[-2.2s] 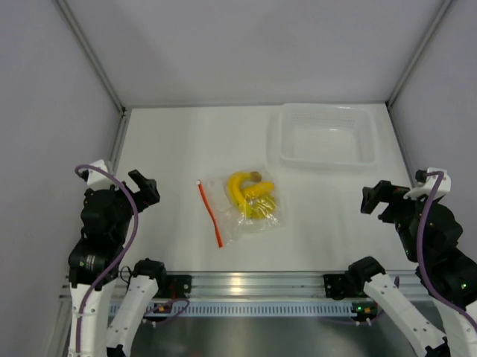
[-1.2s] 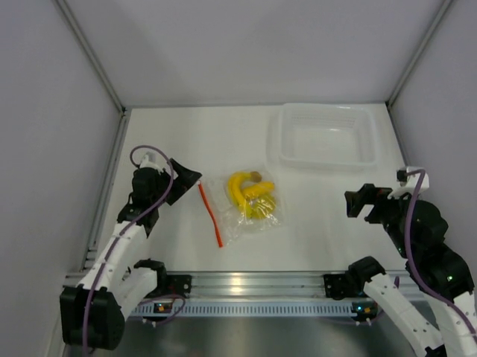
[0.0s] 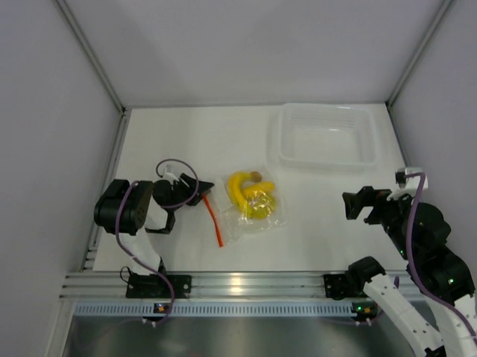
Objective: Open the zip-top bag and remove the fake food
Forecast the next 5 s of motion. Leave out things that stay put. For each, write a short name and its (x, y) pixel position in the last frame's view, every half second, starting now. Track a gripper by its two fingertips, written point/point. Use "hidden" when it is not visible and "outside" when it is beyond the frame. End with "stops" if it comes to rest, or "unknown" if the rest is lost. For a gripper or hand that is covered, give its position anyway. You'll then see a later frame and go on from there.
clear zip-top bag with red zipper: (241, 205) (244, 203) (247, 201) (250, 199) (262, 223) (269, 236) (270, 239) (271, 241) (271, 241) (276, 233) (285, 220)
yellow toy banana bunch: (240, 191) (246, 195) (252, 199) (259, 203) (273, 233) (281, 247) (282, 251) (282, 254) (281, 253) (283, 246) (290, 233)
robot's left gripper: (209, 190)/(213, 184) (216, 181)/(216, 181) (243, 163)/(243, 163) (264, 173)/(264, 174) (276, 206)/(276, 206) (283, 221)/(283, 221) (283, 226)/(283, 226) (283, 227)/(283, 227) (283, 229)/(283, 229) (283, 227)/(283, 228) (281, 198)/(281, 226)
robot's right gripper: (345, 192)/(376, 191) (340, 189)/(370, 187) (338, 189)/(368, 187) (320, 199)/(343, 186) (307, 221)/(315, 201) (301, 214)/(304, 199) (296, 213)/(296, 201) (286, 221)/(286, 213) (284, 217)/(284, 212) (284, 212)/(284, 212) (285, 202)/(285, 201)

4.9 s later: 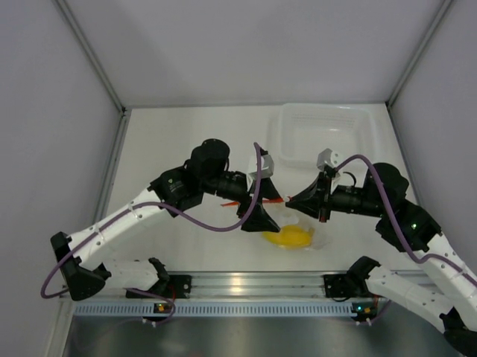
clear zip-top bag with red zipper: (283, 223) (282, 229) (280, 233) (281, 233) (282, 233) (287, 229) (297, 219) (307, 205) (307, 202) (300, 217) (295, 221)
yellow toy banana bunch: (288, 237) (287, 241) (287, 245) (287, 245) (288, 245) (293, 242) (303, 230) (315, 216) (316, 215) (300, 231) (296, 236)
robot's left gripper: (282, 201)/(280, 229) (282, 187)/(286, 214) (290, 195)/(289, 210) (293, 203)/(291, 215) (293, 208)/(292, 211) (289, 209)/(289, 212) (269, 209)/(269, 211) (259, 218)/(259, 220) (255, 221)/(255, 223) (259, 200)/(264, 220) (265, 181)/(273, 197)
robot's right gripper: (285, 203)/(285, 202) (287, 206)/(287, 206) (288, 212)/(288, 212) (289, 212)/(289, 212) (289, 211)/(289, 211) (295, 207)/(295, 206) (311, 190)/(311, 190) (330, 170)/(330, 169) (333, 168)/(334, 167) (316, 191)/(316, 191) (311, 199)/(311, 199)

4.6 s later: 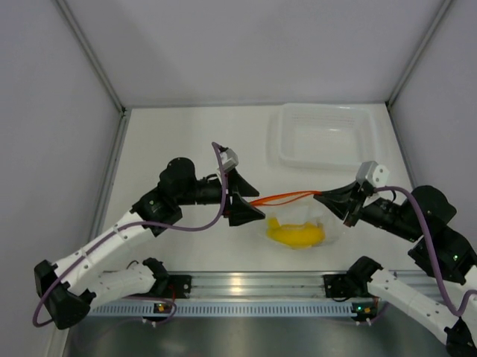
clear zip-top bag with red zipper: (298, 220) (295, 222) (291, 223) (291, 221) (291, 218) (271, 212) (255, 200) (257, 200) (264, 204) (268, 207) (268, 208)
yellow toy banana bunch: (296, 235) (296, 237) (296, 239) (297, 235) (297, 233) (270, 221) (252, 206) (253, 204) (257, 212) (260, 216) (261, 216)
robot's left gripper: (259, 194)/(265, 215) (267, 182)/(274, 197) (272, 191)/(274, 206) (272, 194)/(274, 206) (274, 206)/(274, 206) (269, 191)/(269, 191) (254, 175)/(254, 175) (261, 180)/(261, 180) (260, 180)/(260, 180) (265, 181)/(265, 181) (264, 189)/(264, 189)
robot's right gripper: (314, 193)/(314, 193) (311, 199)/(311, 199) (310, 197)/(310, 197) (308, 198)/(309, 198) (306, 195)/(306, 195) (299, 193)/(307, 180) (285, 179)/(291, 174) (266, 186)/(270, 186) (267, 195)/(271, 196) (286, 204)/(291, 204) (298, 200)/(303, 200)

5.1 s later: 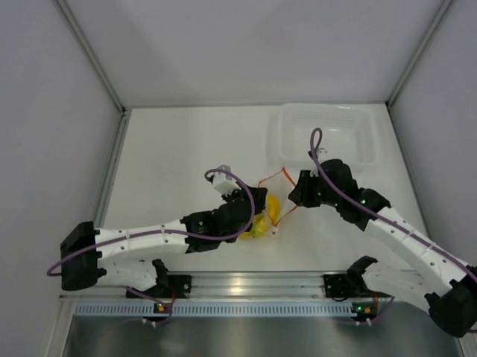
yellow toy banana bunch: (261, 216) (263, 216) (262, 214) (260, 209) (256, 206) (261, 207) (267, 207) (270, 211) (273, 212) (274, 209) (279, 210)
yellow-green toy fruit: (259, 227) (260, 228) (259, 228) (260, 228) (254, 226) (256, 229) (256, 232) (253, 233) (253, 232) (248, 227) (249, 227)
robot's left gripper: (264, 189)/(264, 189) (269, 190)/(269, 190) (269, 190)/(269, 190) (261, 196)/(261, 196) (255, 197)/(255, 197) (253, 197)/(253, 197) (250, 193)/(250, 193) (242, 186)/(242, 186) (250, 186)/(250, 186) (269, 191)/(269, 191) (268, 191)/(268, 191)
robot's right gripper: (290, 196)/(295, 196) (271, 200)/(276, 200) (268, 203)/(277, 203) (267, 211)/(281, 210) (262, 207)/(268, 206) (269, 207)/(274, 207) (274, 206)/(279, 205) (277, 208)/(282, 207) (281, 208)/(286, 207) (275, 203)/(281, 202) (281, 199)/(286, 198)

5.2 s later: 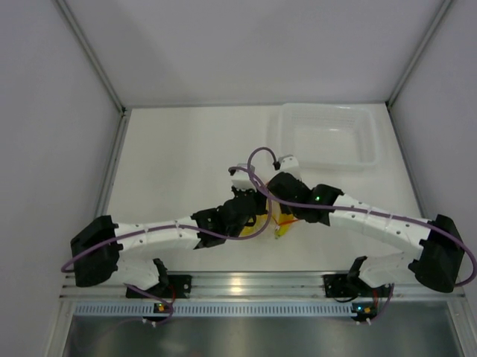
clear zip-top bag with red zipper: (268, 211) (273, 213) (274, 215) (272, 216) (269, 217) (269, 218) (270, 220) (270, 221) (272, 218) (271, 212) (262, 205)
yellow toy banana bunch: (280, 210) (279, 211) (279, 210) (277, 210) (276, 210) (275, 208) (275, 203) (275, 197) (272, 188) (277, 161) (302, 123)
yellow toy corn cob: (283, 225) (289, 228) (288, 230) (286, 232) (283, 233) (282, 234) (281, 234) (280, 235) (281, 229) (278, 218) (268, 209)
yellow-green toy fruit: (250, 228) (256, 229) (260, 232) (261, 237) (262, 241) (262, 244) (262, 247) (262, 249) (265, 244) (263, 238) (254, 233)
robot's left gripper: (266, 191)/(266, 191) (257, 192)/(257, 192) (246, 190)/(246, 190) (247, 184)/(247, 184) (239, 179)/(239, 179) (245, 185)/(245, 185) (252, 188)/(252, 188) (251, 189)/(251, 189) (253, 188)/(253, 188) (256, 182)/(256, 182) (239, 180)/(239, 180)
robot's right gripper: (284, 201)/(290, 199) (292, 205)/(297, 203) (290, 206)/(296, 204) (285, 210)/(290, 208) (284, 208)/(289, 206) (281, 208)/(286, 206) (279, 202)/(284, 201) (280, 193)/(285, 192) (279, 186)/(284, 184) (276, 169)/(281, 167) (322, 98)/(328, 99)

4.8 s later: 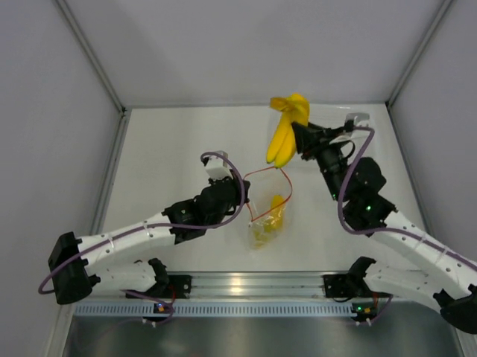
clear zip-top bag with red zipper: (268, 207) (253, 202) (246, 202) (243, 204) (244, 204) (247, 203) (250, 202) (246, 207) (241, 206) (237, 205) (236, 204)
yellow toy banana bunch: (288, 128) (325, 115) (352, 119) (353, 132) (327, 139) hidden (326, 139) stops
yellow toy corn cob: (276, 212) (257, 206) (249, 207) (243, 208) (244, 208) (247, 206) (250, 203) (250, 204) (244, 204) stops
yellow-green toy fruit: (261, 235) (245, 230) (236, 231) (229, 231) (229, 232) (229, 228) (235, 225) stops
robot's left gripper: (247, 182)/(247, 182) (233, 177)/(233, 177) (229, 181)/(229, 181) (228, 182)/(228, 182) (230, 181)/(230, 181) (235, 179)/(235, 179) (244, 176)/(244, 176) (235, 183)/(235, 183) (226, 185)/(226, 185) (216, 191)/(216, 191) (212, 191)/(212, 191)
robot's right gripper: (296, 122)/(302, 121) (338, 105)/(343, 107) (358, 116)/(363, 117) (354, 127)/(364, 126) (342, 124)/(358, 124) (269, 155)/(273, 154) (257, 182)/(261, 182) (243, 196)/(248, 195) (236, 198)/(246, 196) (231, 203)/(243, 200) (235, 198)/(245, 196)

